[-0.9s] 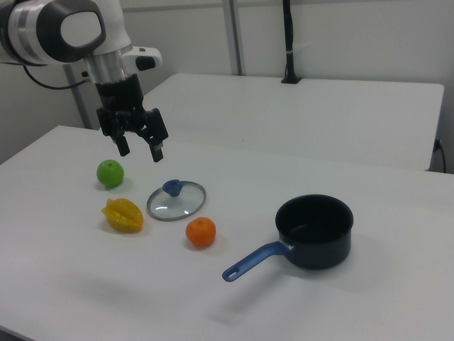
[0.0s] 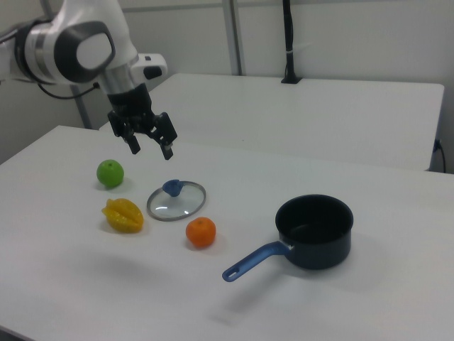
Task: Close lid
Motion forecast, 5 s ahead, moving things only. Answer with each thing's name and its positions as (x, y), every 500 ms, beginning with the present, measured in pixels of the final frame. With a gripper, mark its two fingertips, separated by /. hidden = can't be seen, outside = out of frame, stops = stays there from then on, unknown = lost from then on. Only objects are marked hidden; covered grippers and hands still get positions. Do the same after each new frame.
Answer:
glass lid with blue knob: (176, 200) (176, 200) (176, 200) (176, 200) (176, 200) (176, 200) (175, 199) (188, 195) (216, 187) (244, 179) (277, 194)
gripper: (170, 157)/(140, 152) (167, 172)/(142, 163) (175, 190)/(151, 181) (180, 195)/(157, 186) (183, 193)/(160, 186) (185, 191)/(163, 183) (184, 192)/(166, 186) (180, 191)/(165, 186) (189, 178)/(174, 173) (245, 168)/(228, 163) (297, 175)/(278, 167)

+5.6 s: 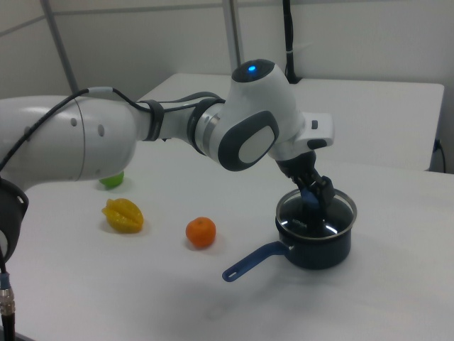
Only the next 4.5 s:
gripper: (328, 205)/(309, 192) (323, 204)/(304, 192) (322, 206)/(303, 194) (322, 207)/(303, 195) (324, 208)/(305, 197) (325, 210)/(305, 198) (326, 210)/(302, 197) (316, 177)/(287, 166) (229, 147)/(199, 143) (150, 147)/(120, 145)

